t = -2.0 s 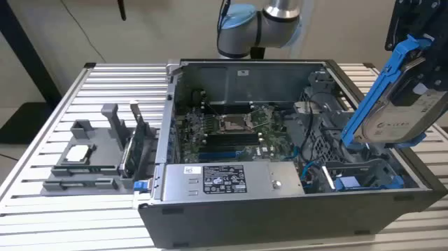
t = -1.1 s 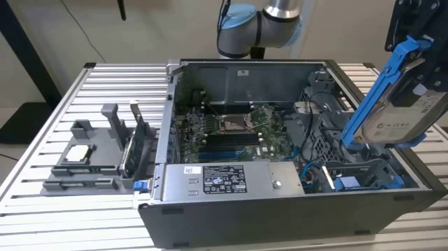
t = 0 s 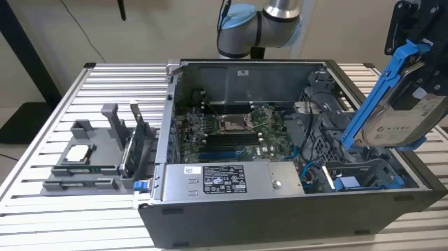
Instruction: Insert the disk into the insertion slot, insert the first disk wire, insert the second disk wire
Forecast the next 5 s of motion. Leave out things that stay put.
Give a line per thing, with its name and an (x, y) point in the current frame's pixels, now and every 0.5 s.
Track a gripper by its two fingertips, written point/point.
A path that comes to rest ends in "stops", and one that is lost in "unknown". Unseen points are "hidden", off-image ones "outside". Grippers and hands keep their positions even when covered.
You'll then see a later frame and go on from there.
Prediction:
hard disk in blue caddy: (409, 101) (408, 103) (408, 106) (407, 108) (406, 112) (403, 116) (402, 119) (401, 120) (401, 121) (401, 121) (399, 124)
gripper: (388, 96)/(400, 107) (387, 98)/(399, 110) (387, 100)/(399, 112) (386, 103)/(397, 115) (383, 108)/(395, 120) (381, 112)/(392, 124) (379, 114)/(390, 126) stops

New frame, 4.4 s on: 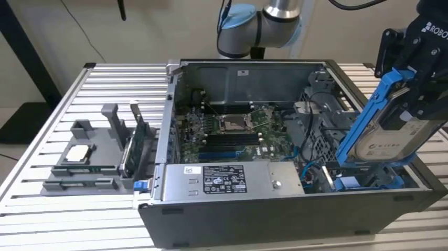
hard disk in blue caddy: (401, 121) (399, 123) (397, 126) (395, 128) (393, 131) (390, 133) (388, 135) (385, 137) (383, 138) (381, 141) (378, 145)
gripper: (379, 116)/(389, 128) (378, 116)/(389, 128) (376, 119)/(387, 131) (374, 123)/(385, 135) (372, 127)/(382, 139) (369, 130)/(379, 142) (366, 131)/(376, 142) (365, 132)/(375, 144) (364, 133)/(373, 144) (362, 134)/(371, 146) (359, 140)/(367, 152)

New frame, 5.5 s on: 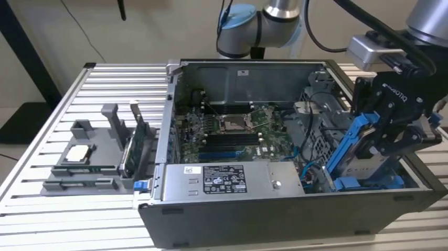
hard disk in blue caddy: (374, 151) (373, 152) (370, 156) (359, 172) (354, 178) stops
gripper: (356, 146)/(364, 157) (355, 148)/(363, 159) (355, 148)/(363, 159) (355, 144)/(366, 159) (360, 136)/(371, 151) (360, 132)/(372, 147) (355, 126)/(366, 141) (353, 127)/(364, 142) stops

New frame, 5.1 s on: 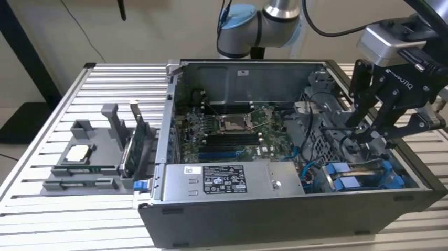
gripper: (352, 126)/(364, 141) (352, 126)/(363, 141) (353, 128)/(361, 138) (354, 129)/(360, 137) (355, 131)/(359, 135) (356, 132)/(359, 136) (357, 134)/(360, 138) (357, 136)/(360, 140) (358, 138)/(361, 142) stops

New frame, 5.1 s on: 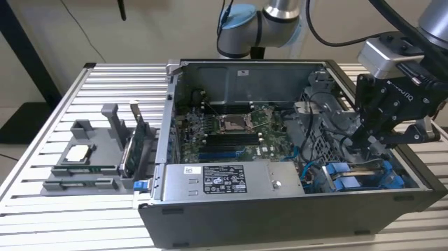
gripper: (358, 141)/(361, 145) (358, 141)/(361, 145) (358, 142)/(361, 146) (359, 143)/(362, 148) (360, 145)/(363, 149) (360, 146)/(363, 150) (360, 146)/(363, 151) (361, 147)/(363, 151) (362, 147)/(365, 152) (364, 148)/(367, 153) (366, 149)/(368, 153)

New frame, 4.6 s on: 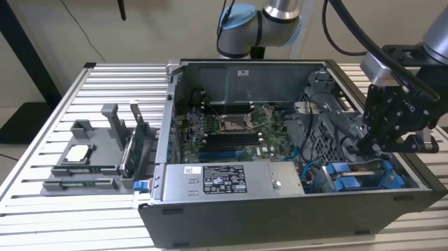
gripper: (365, 148)/(367, 153) (366, 149)/(368, 153) (366, 149)/(368, 154) (366, 149)/(368, 154) (367, 150)/(370, 155) (369, 154)/(372, 159) stops

